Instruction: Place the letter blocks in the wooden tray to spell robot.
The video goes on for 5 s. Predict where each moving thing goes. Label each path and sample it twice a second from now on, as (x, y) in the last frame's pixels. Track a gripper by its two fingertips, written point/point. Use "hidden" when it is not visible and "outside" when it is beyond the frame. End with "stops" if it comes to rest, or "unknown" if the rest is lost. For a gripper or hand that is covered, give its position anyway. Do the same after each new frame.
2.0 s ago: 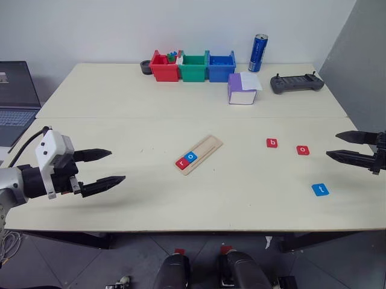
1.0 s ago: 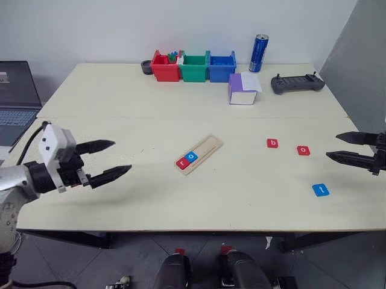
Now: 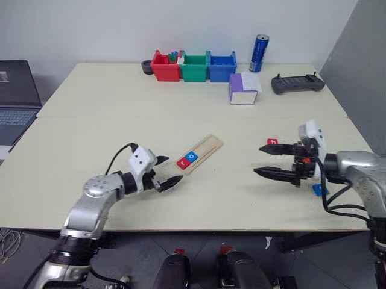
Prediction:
wooden tray: (199, 155) (199, 155) (199, 155) (199, 155) (200, 155) (200, 155) (201, 154) (223, 178) (238, 187) (241, 185) (242, 183)
red letter r block: (183, 163) (183, 163) (183, 163) (183, 163) (183, 163) (183, 162) (184, 161) (200, 178) (214, 182) (217, 181) (218, 181)
blue letter o block: (191, 157) (191, 157) (191, 157) (191, 157) (191, 157) (192, 156) (193, 156) (212, 176) (227, 183) (230, 182) (231, 181)
left gripper: (169, 158)/(183, 176) (173, 155)/(188, 172) (180, 155)/(194, 173) (181, 154)/(195, 171) (181, 154)/(196, 169) (182, 154)/(196, 169) (183, 154)/(196, 169) (203, 170)/(207, 190) (220, 174)/(220, 196) (223, 173)/(224, 195) (223, 173)/(226, 194)
right gripper: (259, 149)/(253, 170) (255, 149)/(249, 170) (255, 149)/(249, 169) (254, 149)/(248, 170) (253, 150)/(247, 171) (254, 150)/(247, 171) (254, 150)/(248, 171) (285, 177)/(282, 202) (284, 179)/(280, 207) (283, 176)/(279, 205) (279, 170)/(276, 199)

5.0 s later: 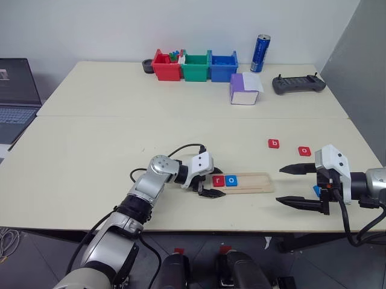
left gripper: (223, 173)/(226, 194) (220, 171)/(222, 194) (200, 164)/(203, 188) (176, 153)/(180, 178) (179, 153)/(182, 180) (180, 155)/(182, 182) (180, 155)/(182, 182) (179, 156)/(182, 183) (179, 158)/(182, 184) (181, 163)/(182, 191) (180, 165)/(182, 193)
right gripper: (279, 170)/(276, 199) (280, 169)/(276, 197) (293, 162)/(287, 188) (310, 154)/(302, 177) (311, 154)/(302, 176) (311, 155)/(302, 176) (308, 153)/(300, 172) (288, 148)/(294, 158) (268, 143)/(288, 143) (262, 141)/(279, 140) (262, 143)/(274, 143)

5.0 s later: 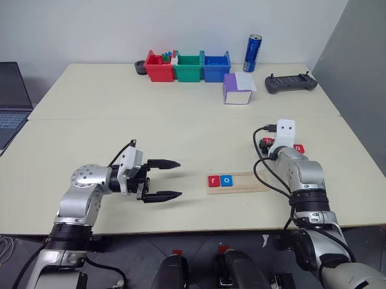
red letter b block: (268, 142) (280, 155) (281, 170) (282, 174) (283, 175) (286, 176) (276, 176) (262, 176) (249, 176) (244, 178) (242, 179)
left gripper: (180, 165)/(182, 193) (179, 163)/(180, 190) (182, 161)/(182, 188) (184, 162)/(183, 190) (183, 166)/(183, 195) (180, 171)/(182, 200) (181, 171)/(182, 201) (182, 171)/(182, 201) (183, 172)/(183, 201) (183, 173)/(183, 203) (183, 171)/(184, 200)
right gripper: (262, 143)/(274, 143) (274, 157)/(287, 156) (274, 172)/(289, 171) (289, 161)/(283, 179) (284, 165)/(284, 189) (281, 161)/(284, 184) (272, 164)/(275, 184) (261, 167)/(263, 183) (249, 170)/(252, 183) (243, 172)/(245, 185) (241, 173)/(244, 185)

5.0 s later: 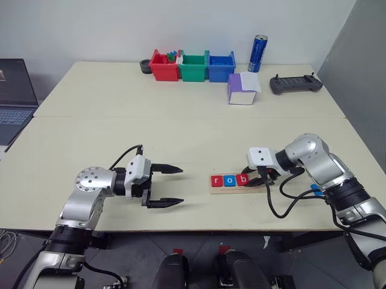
left gripper: (183, 171)/(184, 200) (182, 169)/(184, 198) (182, 169)/(184, 197) (182, 167)/(184, 196) (183, 166)/(185, 195) (183, 166)/(185, 195) (183, 166)/(185, 195) (183, 166)/(185, 195) (186, 165)/(188, 194) (189, 164)/(191, 192) (192, 166)/(192, 193)
right gripper: (241, 173)/(244, 185) (241, 173)/(243, 185) (239, 173)/(241, 186) (239, 173)/(242, 187) (240, 173)/(242, 186) (243, 174)/(245, 183) (247, 174)/(248, 180) (250, 175)/(250, 177) (278, 169)/(288, 167) (306, 164)/(326, 158) (302, 155)/(326, 151)

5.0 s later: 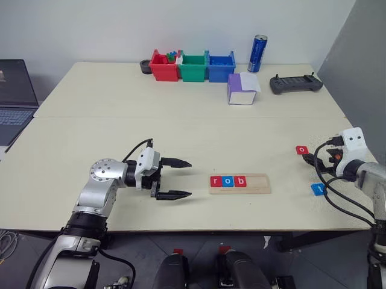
red letter o block: (302, 150) (302, 150) (302, 150) (302, 150) (301, 150) (301, 150) (297, 157) (293, 169) (289, 180) (289, 184) (287, 183)
right gripper: (302, 155)/(326, 151) (300, 150)/(323, 148) (295, 149)/(319, 148) (291, 149)/(315, 148) (289, 149)/(311, 148) (287, 148)/(309, 148) (284, 154)/(305, 155) (280, 166)/(302, 166) (277, 177)/(298, 177) (287, 164)/(306, 163) (294, 161)/(293, 184)

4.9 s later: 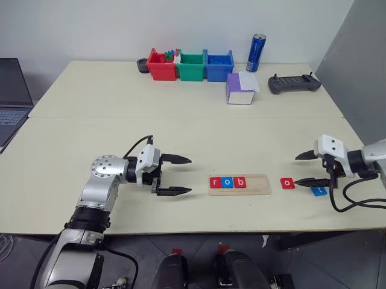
red letter o block: (287, 183) (288, 184) (282, 177) (262, 180) (255, 180) (253, 180) (250, 180) stops
right gripper: (295, 159)/(294, 182) (288, 169)/(291, 191) (281, 170)/(283, 184) (262, 174)/(265, 186) (254, 174)/(257, 187) (252, 173)/(255, 186) (250, 174)/(252, 187) stops

